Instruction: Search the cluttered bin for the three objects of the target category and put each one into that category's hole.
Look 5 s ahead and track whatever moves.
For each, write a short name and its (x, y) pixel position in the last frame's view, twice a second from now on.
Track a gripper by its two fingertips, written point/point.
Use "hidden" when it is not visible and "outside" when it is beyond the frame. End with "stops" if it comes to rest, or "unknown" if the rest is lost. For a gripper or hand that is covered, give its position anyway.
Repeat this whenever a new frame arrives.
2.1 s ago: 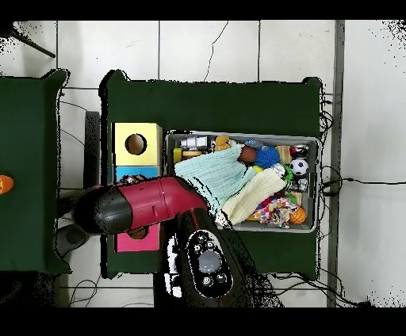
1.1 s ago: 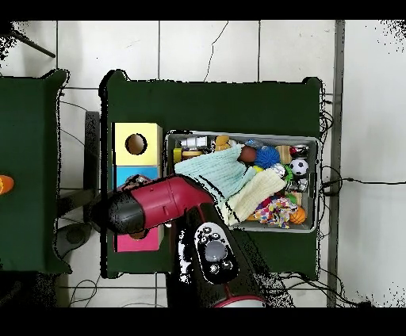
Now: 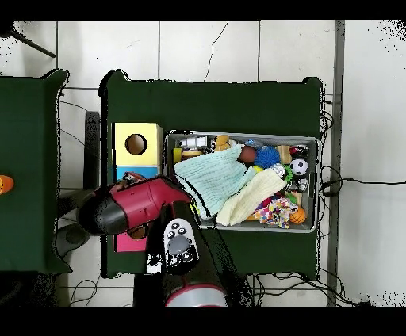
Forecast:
gripper: (135, 180)/(135, 180) (140, 182)/(144, 174) (140, 183)/(145, 173) (140, 186)/(146, 176) (141, 194)/(148, 182) (141, 192)/(148, 180) (167, 187)/(175, 177) (192, 189)/(201, 179) (204, 199)/(212, 189) (214, 191)/(222, 182) (219, 171)/(226, 161)

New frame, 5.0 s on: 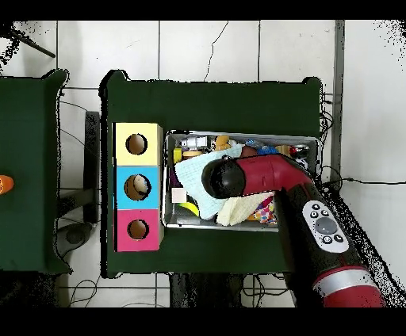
gripper: (218, 176)/(225, 166) (222, 154)/(229, 143) (230, 136)/(234, 124) (240, 134)/(244, 122) (245, 141)/(248, 129) (241, 148)/(243, 136) (240, 152)/(242, 140) (245, 155)/(247, 144) (247, 156)/(249, 144) (249, 152)/(252, 141) (255, 140)/(259, 127)

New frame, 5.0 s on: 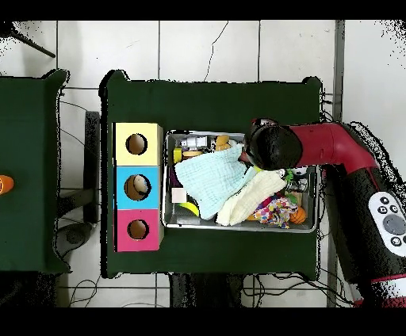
gripper: (255, 141)/(259, 128) (252, 138)/(256, 125) (248, 144)/(251, 132) (250, 140)/(252, 127) (255, 130)/(256, 117) (255, 128)/(256, 115) (258, 129)/(259, 116) (259, 130)/(260, 117) (258, 130)/(258, 118) (269, 136)/(269, 124) (280, 139)/(280, 126)

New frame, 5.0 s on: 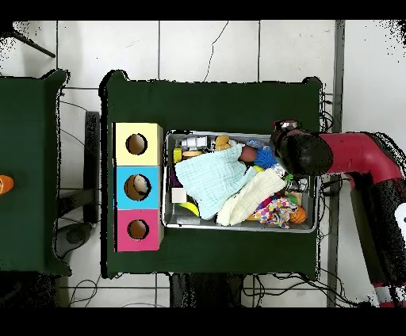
gripper: (280, 139)/(280, 126) (268, 143)/(268, 131) (255, 151)/(254, 139) (252, 154)/(251, 142) (252, 154)/(251, 142) (252, 154)/(251, 142) (255, 147)/(254, 135) (256, 141)/(255, 129) (249, 146)/(249, 134) stops

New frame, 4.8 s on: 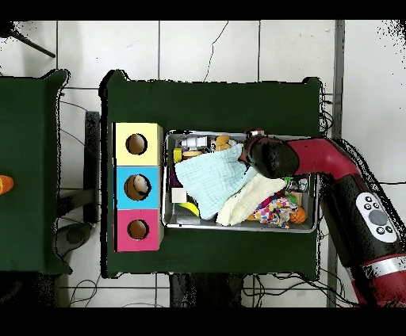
gripper: (249, 146)/(248, 134) (254, 144)/(254, 132) (264, 143)/(264, 131) (269, 144)/(269, 132) (266, 147)/(266, 135) (259, 156)/(257, 144) (251, 160)/(249, 148) (251, 157)/(250, 145) (253, 156)/(251, 145) (263, 155)/(262, 143) (267, 152)/(266, 140)

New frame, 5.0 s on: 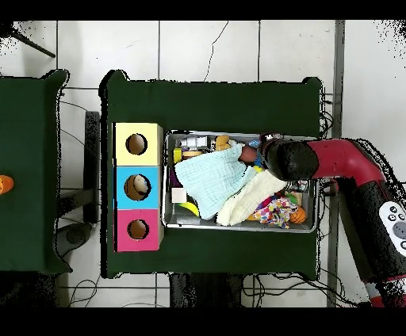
gripper: (266, 152)/(265, 140) (254, 156)/(253, 144) (251, 155)/(250, 144) (253, 145)/(252, 132) (254, 132)/(253, 119) (259, 125)/(258, 112) (257, 131)/(256, 119) (258, 136)/(257, 124) (259, 139)/(258, 126) stops

